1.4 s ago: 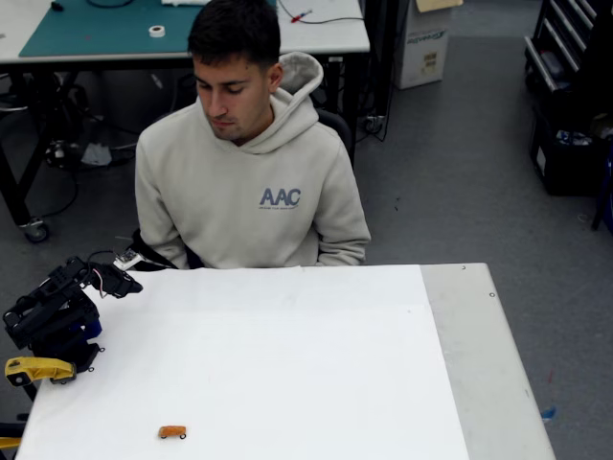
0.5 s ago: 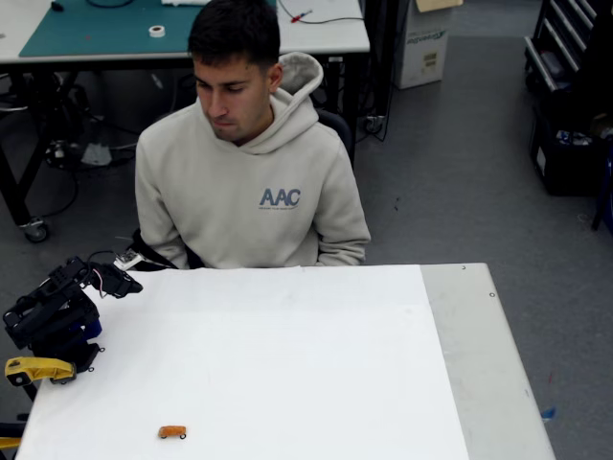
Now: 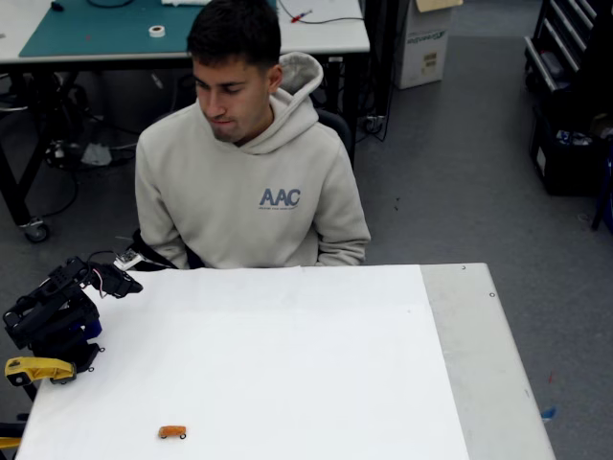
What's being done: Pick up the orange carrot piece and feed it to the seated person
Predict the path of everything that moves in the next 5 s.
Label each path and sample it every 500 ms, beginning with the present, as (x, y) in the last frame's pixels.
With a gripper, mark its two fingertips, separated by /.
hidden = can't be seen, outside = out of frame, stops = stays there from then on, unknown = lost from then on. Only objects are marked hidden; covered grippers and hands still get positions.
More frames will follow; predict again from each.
gripper: (143, 289)/(143, 289) (143, 289)/(143, 289) (143, 289)/(143, 289) (143, 289)/(143, 289) (143, 291)/(143, 291) (149, 297)/(149, 297) (177, 310)/(177, 310) (191, 345)/(191, 345) (176, 393)/(176, 393) (167, 423)/(167, 423) (166, 426)/(166, 427)

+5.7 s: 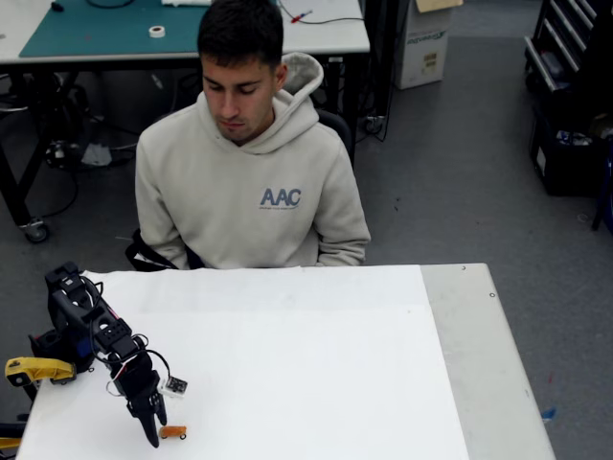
orange carrot piece: (172, 432) (173, 431) (174, 429) (181, 421) (217, 384) (252, 348) (264, 224) (256, 178) (239, 157) (234, 149) (230, 142)
gripper: (167, 426)/(157, 448) (173, 422)/(164, 443) (169, 428)/(162, 447) (169, 427)/(167, 432) (192, 420)/(190, 424) (247, 355)/(247, 357) (267, 226)/(267, 226) (261, 183)/(262, 180) (245, 163)/(244, 159) (237, 143)/(236, 140) (236, 142)/(235, 139)

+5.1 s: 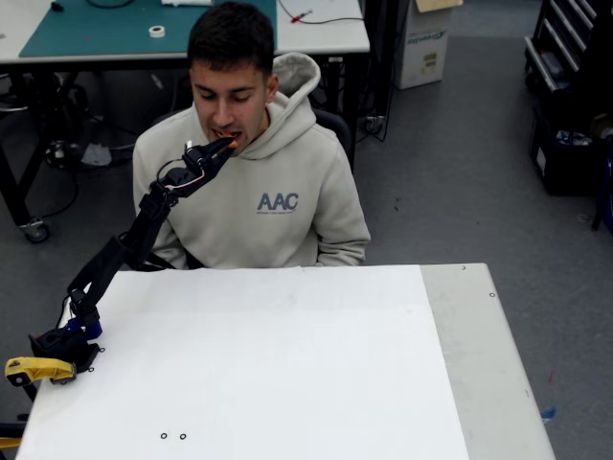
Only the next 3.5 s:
gripper: (236, 142)/(235, 138) (236, 140)/(233, 131) (247, 150)/(243, 141) (264, 179)/(264, 178) (254, 191)/(254, 191) (219, 213)/(219, 214) (172, 245)/(173, 246) (158, 267)/(158, 268)

